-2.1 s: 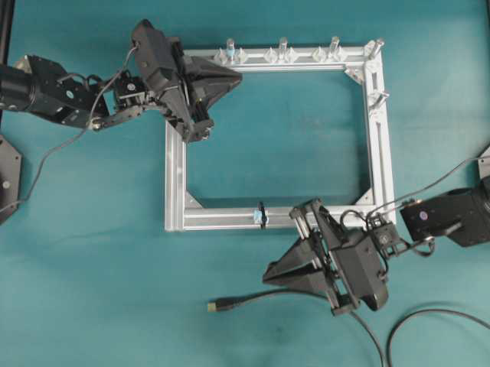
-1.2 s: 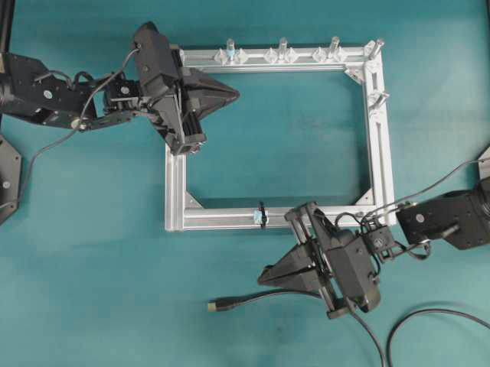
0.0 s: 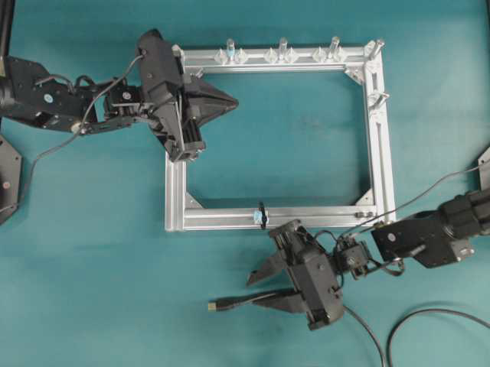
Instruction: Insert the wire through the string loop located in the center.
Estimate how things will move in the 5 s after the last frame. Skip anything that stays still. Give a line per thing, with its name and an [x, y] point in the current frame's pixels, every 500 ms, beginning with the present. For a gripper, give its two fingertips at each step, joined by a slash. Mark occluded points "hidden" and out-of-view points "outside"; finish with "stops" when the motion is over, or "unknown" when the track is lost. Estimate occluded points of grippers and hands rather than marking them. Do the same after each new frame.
black USB cable: [354, 314] [354, 314] [354, 314] [355, 314] [356, 314] [359, 313] [363, 313] [367, 312] [374, 309] [390, 299] [406, 280]
robot's left gripper: [233, 102]/[235, 106] [233, 103]/[234, 107] [233, 103]/[234, 107] [233, 106]/[235, 111] [233, 107]/[234, 111] [233, 107]/[234, 111] [233, 108]/[234, 113] [231, 113]/[232, 117] stops
robot's right gripper: [257, 312]/[247, 286] [254, 318]/[244, 293] [258, 315]/[249, 291] [253, 311]/[248, 297] [255, 309]/[253, 303] [258, 309]/[255, 302] [262, 310]/[259, 304] [267, 309]/[264, 302] [273, 306]/[270, 299] [297, 275]/[295, 269] [322, 230]/[320, 223]

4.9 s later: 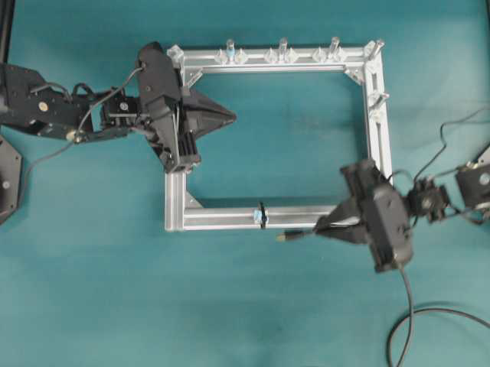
black USB cable: [406, 281] [408, 272] [408, 272] [408, 272] [408, 272] [394, 275] [379, 278] [372, 279] stops
robot's left gripper: [232, 115]/[233, 120] [233, 120]/[233, 125] [233, 123]/[234, 128] [233, 124]/[234, 128] [233, 124]/[234, 128] [233, 126]/[234, 130] [234, 135]/[235, 140] [235, 147]/[236, 152] [236, 153]/[236, 158] [235, 186]/[235, 191] [233, 211]/[233, 216]
robot's right gripper: [318, 238]/[316, 232] [325, 218]/[323, 211] [326, 217]/[325, 210] [326, 217]/[325, 210] [325, 217]/[324, 210] [300, 221]/[299, 215] [280, 216]/[279, 210] [268, 217]/[267, 211] stops

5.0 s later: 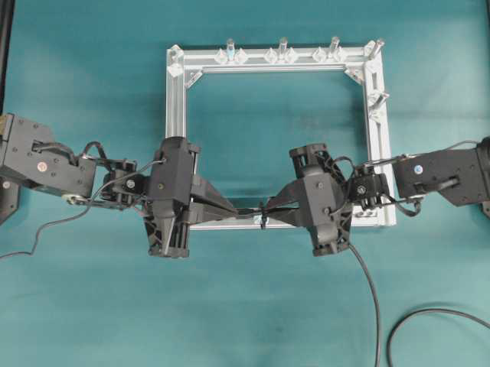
black USB cable: [370, 279] [370, 279] [369, 279] [369, 279] [369, 279] [369, 279] [367, 278] [367, 278] [366, 278] [361, 278] [334, 278]
robot's left gripper: [233, 212]/[233, 217] [230, 213]/[229, 218] [238, 194]/[234, 240] [240, 196]/[236, 241] [244, 200]/[241, 243] [245, 192]/[244, 227] [244, 203]/[243, 218] [244, 203]/[243, 218] [243, 203]/[242, 218] [236, 203]/[235, 218] [206, 199]/[205, 214]
robot's right gripper: [266, 218]/[265, 211] [266, 218]/[265, 211] [265, 218]/[264, 211] [265, 218]/[264, 211] [265, 218]/[264, 211] [265, 218]/[264, 211] [264, 216]/[263, 209] [265, 216]/[264, 209] [273, 235]/[267, 192] [275, 234]/[270, 191] [288, 232]/[283, 189]

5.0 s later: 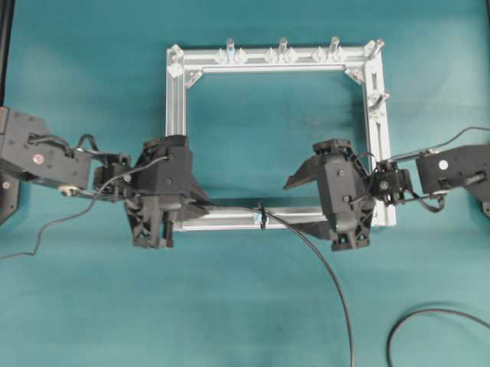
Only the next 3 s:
black USB cable: [334, 278] [313, 272] [300, 270] [298, 268] [298, 268] [298, 268] [307, 268]
robot's left gripper: [206, 199]/[205, 214] [184, 197]/[183, 212] [162, 195]/[161, 210] [157, 195]/[156, 210] [146, 206]/[145, 221] [145, 205]/[144, 222] [147, 199]/[145, 229]

